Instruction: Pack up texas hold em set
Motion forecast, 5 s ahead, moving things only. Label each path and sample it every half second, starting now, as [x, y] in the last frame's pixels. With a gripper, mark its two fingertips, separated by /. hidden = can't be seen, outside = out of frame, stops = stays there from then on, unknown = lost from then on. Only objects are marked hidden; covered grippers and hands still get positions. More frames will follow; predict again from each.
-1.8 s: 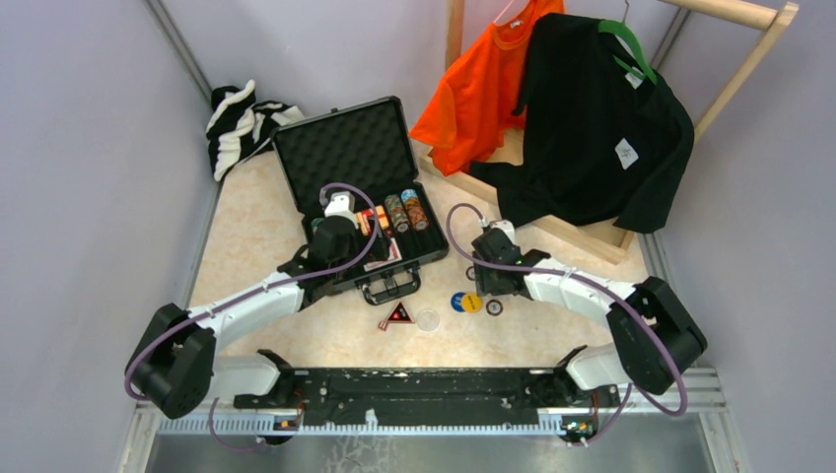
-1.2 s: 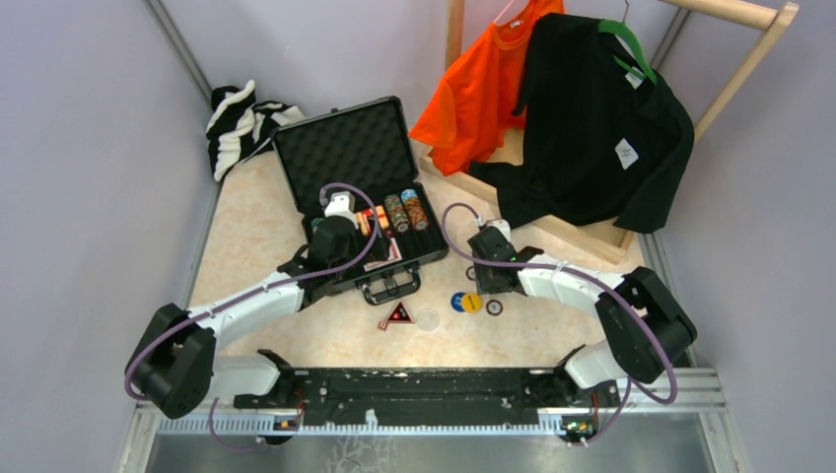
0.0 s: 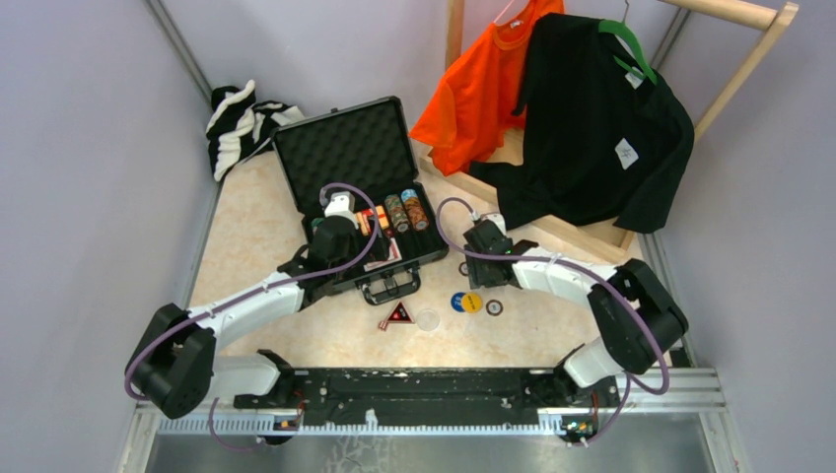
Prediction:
robot's right gripper: [478, 280]/[500, 276] [477, 274]/[492, 271] [475, 275]/[496, 272] [476, 277]/[493, 275] [475, 279]/[496, 276] [478, 278]/[494, 276] [479, 277]/[492, 275] [482, 275]/[495, 273] [495, 266]/[508, 264] [499, 262]/[512, 261] [490, 263]/[517, 260]

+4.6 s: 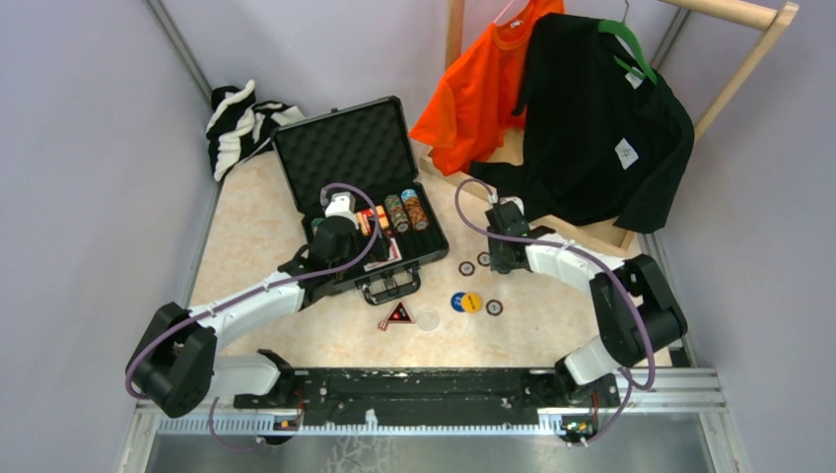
robot's right gripper: [498, 263]/[512, 261] [488, 257]/[516, 254] [482, 248]/[504, 244] [476, 249]/[498, 245] [476, 261]/[498, 256] [479, 258]/[492, 256] [477, 261]/[489, 258] [471, 263]/[482, 259] [463, 265]/[475, 261] [457, 266]/[480, 258] [484, 288]/[510, 288]

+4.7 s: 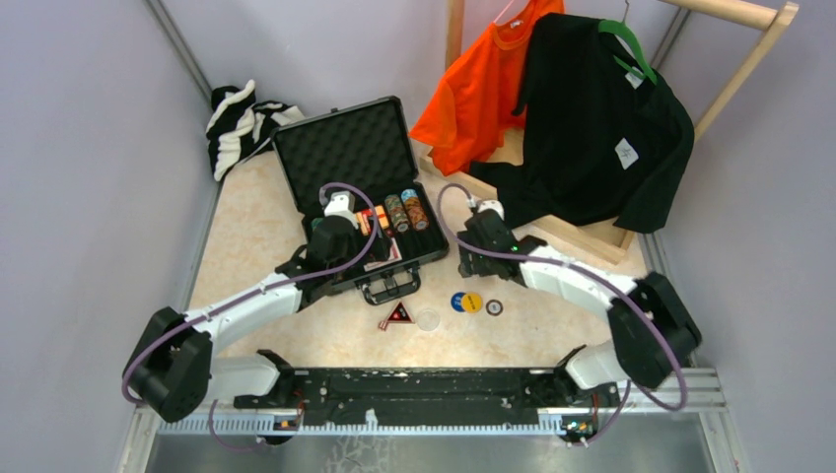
robot's right gripper: [466, 267]/[492, 263] [483, 301]/[510, 301] [489, 310]/[515, 310] [488, 305]/[507, 305] [486, 304]/[504, 303] [487, 303]/[502, 303] [481, 291]/[496, 290] [472, 277]/[486, 275] [463, 265]/[477, 262] [456, 262]/[478, 258] [454, 262]/[477, 258]

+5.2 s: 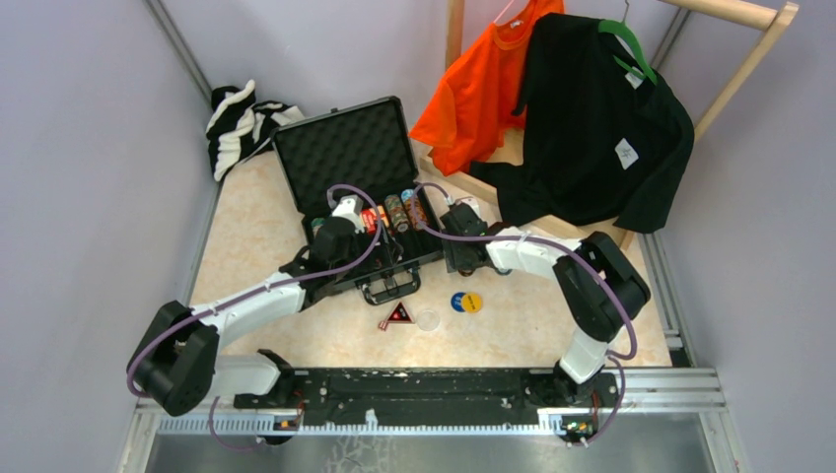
robot's left gripper: [370, 250]/[400, 248] [370, 250]/[400, 248] [370, 250]/[400, 247] [370, 250]/[400, 247] [370, 249]/[400, 247] [372, 247]/[403, 245] [410, 238]/[432, 237] [442, 246]/[453, 243] [458, 252]/[466, 246] [474, 255]/[481, 249] [477, 260]/[482, 255]
robot's right gripper: [454, 264]/[476, 260] [456, 266]/[476, 262] [458, 269]/[479, 265] [461, 268]/[476, 265] [461, 267]/[475, 264] [462, 261]/[476, 258] [466, 257]/[479, 254] [470, 259]/[484, 256] stops

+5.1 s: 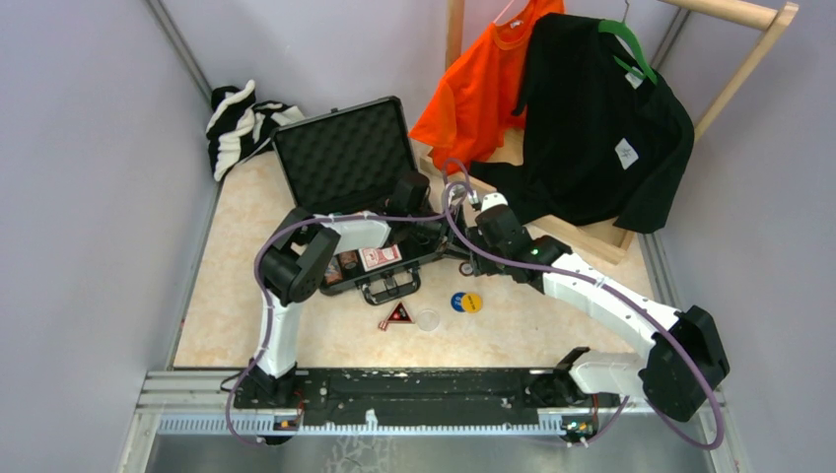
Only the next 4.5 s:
brown poker chip: hidden hidden hidden [442, 248] [430, 257] [416, 251] hidden hidden [405, 246] hidden
robot's left gripper: [478, 260]/[483, 256] [481, 259]/[481, 259] [478, 257]/[478, 257] [443, 248]/[443, 248] [432, 262]/[432, 262] [415, 251]/[415, 251] [388, 246]/[388, 246] [402, 254]/[402, 254] [406, 246]/[406, 246] [406, 246]/[406, 246]
robot's right gripper: [474, 262]/[487, 258] [474, 261]/[488, 257] [472, 261]/[491, 256] [467, 257]/[490, 248] [432, 255]/[441, 246] [441, 250]/[447, 247] [427, 292]/[433, 289] [409, 234]/[417, 224] [409, 236]/[415, 226] [408, 244]/[409, 241]

